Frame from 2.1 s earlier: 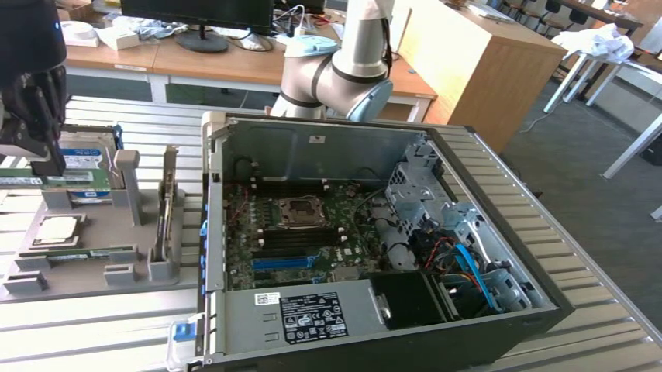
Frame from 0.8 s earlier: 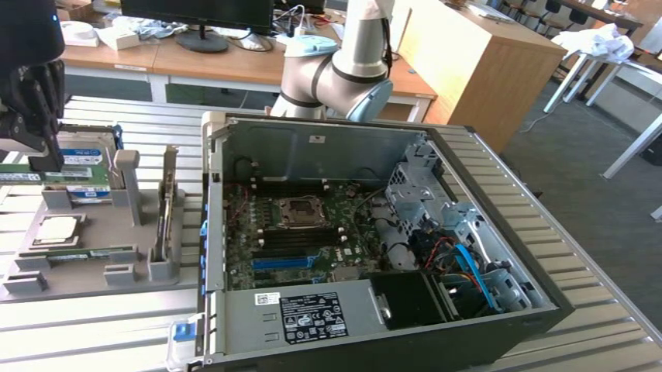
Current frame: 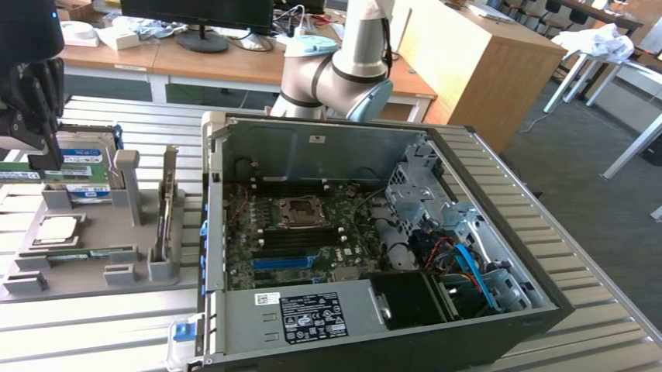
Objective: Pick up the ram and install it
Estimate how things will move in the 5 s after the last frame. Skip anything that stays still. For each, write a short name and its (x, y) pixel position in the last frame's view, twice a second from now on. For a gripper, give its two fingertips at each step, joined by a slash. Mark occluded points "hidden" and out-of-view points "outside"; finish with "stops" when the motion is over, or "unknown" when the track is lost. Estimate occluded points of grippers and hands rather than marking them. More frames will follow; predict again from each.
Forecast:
green RAM stick: (15, 173) (20, 173) (24, 173) (29, 173) (32, 173) (35, 173) (39, 173) (43, 173) (47, 173) (52, 173) (56, 173)
gripper: (51, 166)/(51, 167) (53, 166)/(53, 167) (56, 166)/(56, 167) (59, 166)/(59, 167) (61, 167)/(61, 167) (64, 167)/(63, 167) (66, 167)/(65, 167) (71, 167)/(70, 168) (76, 167)/(75, 168) (79, 167)/(79, 168) (82, 167)/(82, 168)

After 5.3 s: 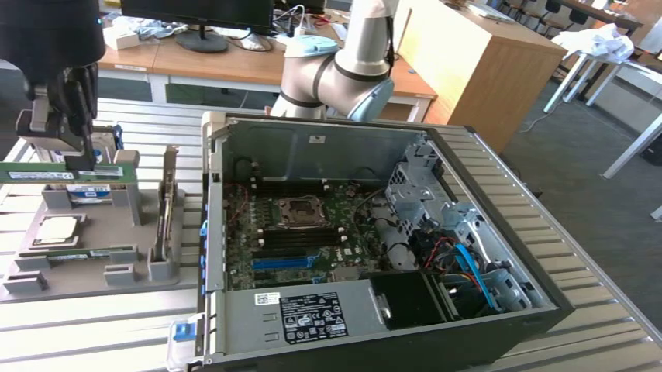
green RAM stick: (59, 173) (63, 173) (67, 173) (69, 174) (72, 174) (75, 174) (78, 174) (82, 174) (86, 174) (90, 174) (95, 174)
gripper: (85, 167)/(84, 168) (89, 167)/(89, 168) (92, 167)/(91, 168) (94, 167)/(93, 168) (95, 167)/(95, 168) (98, 167)/(98, 168) (101, 167)/(101, 168) (105, 167)/(105, 168) (108, 167)/(108, 168) (112, 168)/(111, 168) (116, 168)/(116, 169)

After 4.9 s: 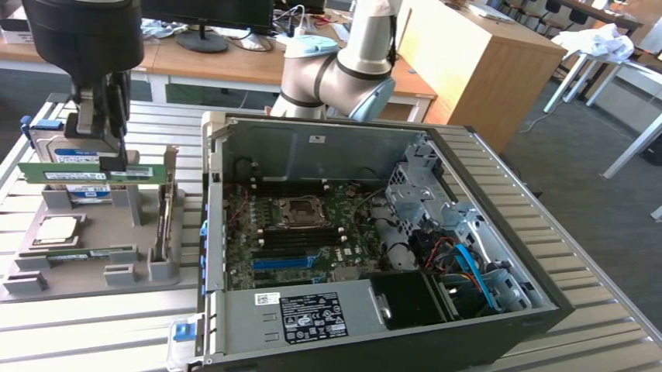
green RAM stick: (94, 174) (99, 174) (104, 174) (109, 174) (115, 174) (122, 175) (129, 175) (136, 175) (144, 175) (151, 175) (159, 175)
gripper: (115, 168)/(115, 169) (120, 168)/(120, 169) (125, 168)/(124, 169) (130, 168)/(129, 169) (135, 168)/(135, 169) (141, 168)/(141, 169) (148, 168)/(148, 169) (155, 168)/(155, 169) (162, 169)/(162, 169) (170, 169)/(170, 169) (177, 169)/(177, 170)

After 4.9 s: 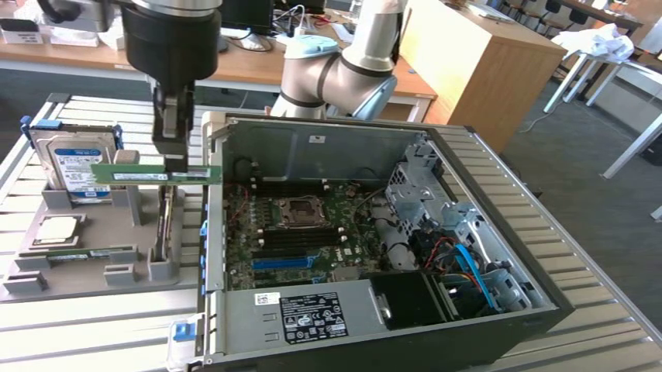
green RAM stick: (157, 175) (166, 175) (175, 175) (184, 176) (192, 176) (201, 176) (210, 176) (220, 176) (230, 176) (239, 176) (249, 176)
gripper: (176, 169)/(176, 170) (184, 169)/(184, 170) (193, 169)/(193, 170) (202, 169)/(202, 170) (209, 169)/(209, 170) (218, 170)/(218, 170) (227, 170)/(227, 170) (237, 170)/(237, 171) (247, 170)/(247, 171) (256, 170)/(256, 171) (266, 170)/(266, 171)

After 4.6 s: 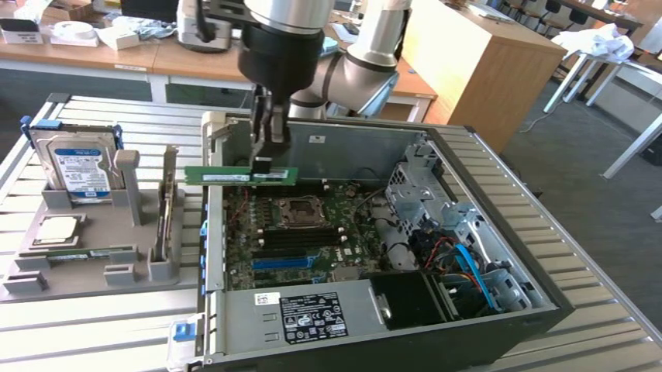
green RAM stick: (241, 176) (251, 176) (261, 176) (270, 177) (279, 177) (288, 177) (297, 177) (305, 177) (313, 177) (319, 177) (322, 177)
gripper: (258, 170)/(258, 171) (268, 170)/(268, 171) (278, 171)/(278, 171) (287, 171)/(288, 172) (296, 171)/(296, 172) (305, 171)/(305, 172) (314, 171)/(314, 172) (322, 171)/(322, 172) (330, 172)/(330, 172) (338, 172)/(338, 173) (340, 172)/(340, 173)

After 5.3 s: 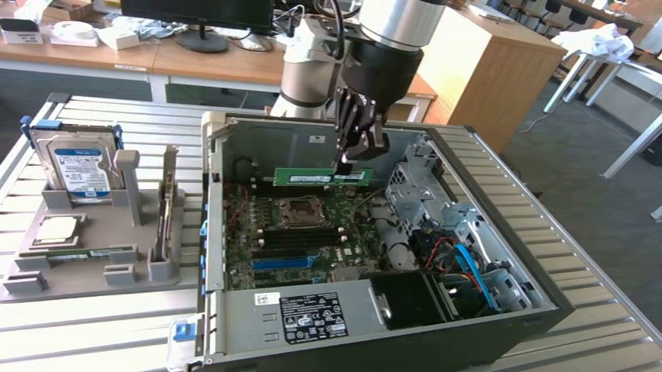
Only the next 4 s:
green RAM stick: (323, 177) (322, 174) (321, 171) (320, 167) (318, 165) stops
gripper: (340, 172)/(340, 173) (339, 169)/(339, 170) (338, 166)/(338, 166) (336, 163)/(336, 163) (335, 160)/(335, 161) stops

